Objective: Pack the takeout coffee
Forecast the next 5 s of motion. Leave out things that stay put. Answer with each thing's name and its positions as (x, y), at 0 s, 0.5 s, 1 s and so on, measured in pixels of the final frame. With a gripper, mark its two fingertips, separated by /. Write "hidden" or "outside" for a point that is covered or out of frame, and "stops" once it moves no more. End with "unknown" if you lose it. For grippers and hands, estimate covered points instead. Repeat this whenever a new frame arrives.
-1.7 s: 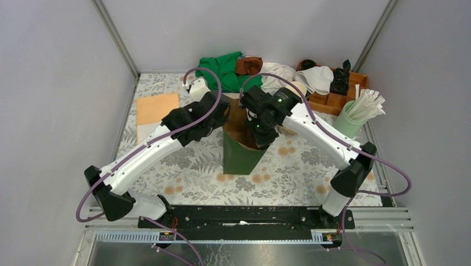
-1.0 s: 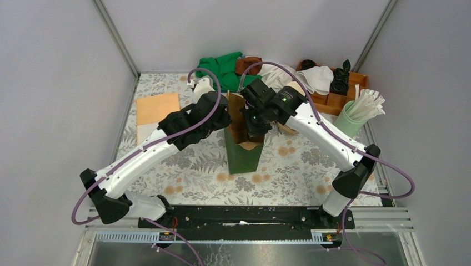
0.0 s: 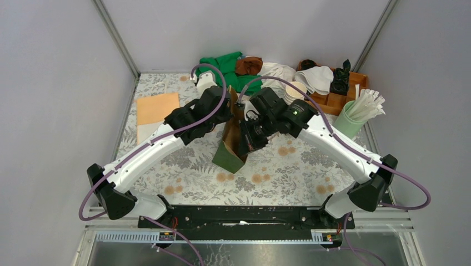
left gripper: (232, 114)/(228, 116) (234, 115)/(231, 118) (235, 113)/(231, 116) (233, 105)/(231, 114) (227, 103)/(227, 119) (224, 110)/(224, 124) (222, 114)/(222, 124) (219, 117)/(218, 123) stops
right gripper: (244, 153)/(250, 151) (243, 141)/(253, 142) (241, 145)/(256, 149) (238, 153)/(255, 160) (232, 156)/(250, 163) (225, 159)/(243, 162) (222, 159)/(238, 159) (222, 153)/(236, 155) (224, 152)/(236, 154) (230, 146)/(245, 152) (231, 143)/(246, 151)

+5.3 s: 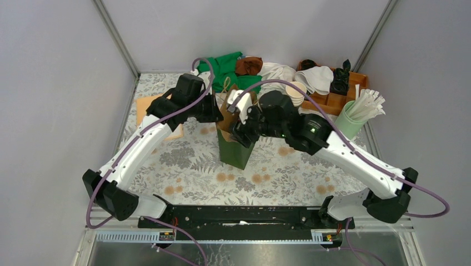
green paper bag: (236, 129) (219, 117) (207, 103) (203, 98) stops
brown cardboard cup carrier: hidden (280, 118) (280, 118) (280, 118) (280, 118) (280, 118) (280, 118) (279, 125) (274, 143) (272, 153) (272, 153)
left gripper: (223, 117)/(220, 120) (208, 110)/(205, 113) (194, 95)/(191, 99) (188, 72)/(194, 88) (205, 87)/(214, 104) (229, 127)/(236, 139) (219, 135)/(230, 147) (222, 142)/(231, 153) (231, 150)/(237, 158) (237, 154)/(243, 159) (237, 154)/(241, 159)
right gripper: (233, 137)/(247, 147) (264, 114)/(276, 114) (275, 114)/(285, 118) (278, 114)/(287, 120) (276, 115)/(284, 121) (271, 116)/(280, 121) (270, 115)/(278, 120) (270, 124)/(278, 128) (268, 145)/(275, 147) (264, 158)/(271, 158) (254, 164)/(261, 165)

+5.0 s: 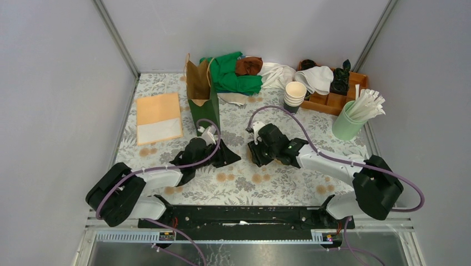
brown cardboard cup carrier: (272, 153) (271, 154) (271, 156) (270, 158) (269, 159) (269, 159) (269, 159) (271, 161) (271, 166) stops

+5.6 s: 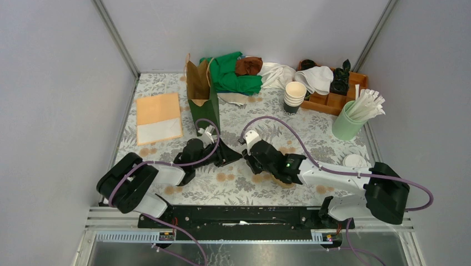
brown cardboard cup carrier: (270, 170) (269, 169) (268, 168) (266, 168) (265, 167) (264, 166) (263, 166) (264, 166) (264, 167) (261, 169) (258, 170)

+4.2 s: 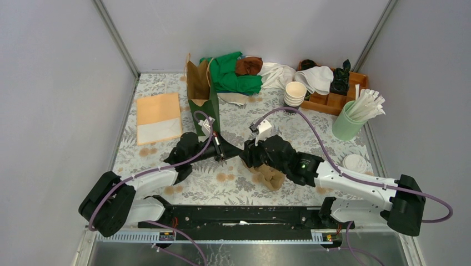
brown cardboard cup carrier: (263, 168) (259, 169) (258, 169) (258, 169) (258, 168) (258, 163) (256, 159) stops
left gripper: (244, 151)/(244, 154) (243, 151)/(243, 154) (236, 151)/(237, 154) (220, 138)/(230, 150) (207, 133)/(221, 146) (206, 139)/(223, 151) (219, 147)/(227, 153) (228, 151)/(229, 154) stops
right gripper: (242, 157)/(249, 168) (243, 158)/(249, 169) (248, 164)/(256, 168) (247, 165)/(255, 169) (245, 165)/(253, 170) (252, 163)/(261, 167) (252, 160)/(263, 164) (250, 159)/(261, 163) stops

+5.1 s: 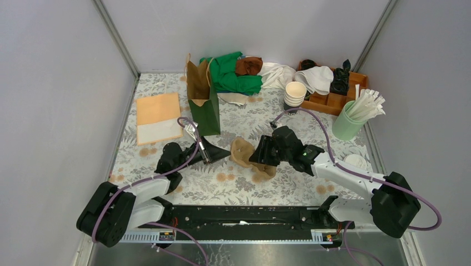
brown cardboard cup carrier: (254, 158) (258, 159) (259, 159) (261, 159) (263, 156) (262, 156) (261, 155) (259, 157) (259, 157) (261, 155) (263, 153)
left gripper: (230, 151)/(231, 154) (234, 153)/(235, 156) (235, 153)/(236, 156) (236, 154)/(237, 157) (236, 157)/(237, 161) (236, 157)/(236, 161) (235, 158)/(236, 161) (235, 160)/(236, 163) (235, 160)/(235, 163) (233, 160)/(234, 163) (230, 159)/(232, 163)
right gripper: (249, 160)/(261, 164) (252, 162)/(263, 165) (254, 162)/(263, 165) (252, 164)/(266, 164) (255, 167)/(268, 163) (255, 168)/(269, 164) (255, 161)/(266, 158) (258, 155)/(268, 155) (255, 159)/(266, 158) (256, 158)/(267, 158) (260, 154)/(269, 155)

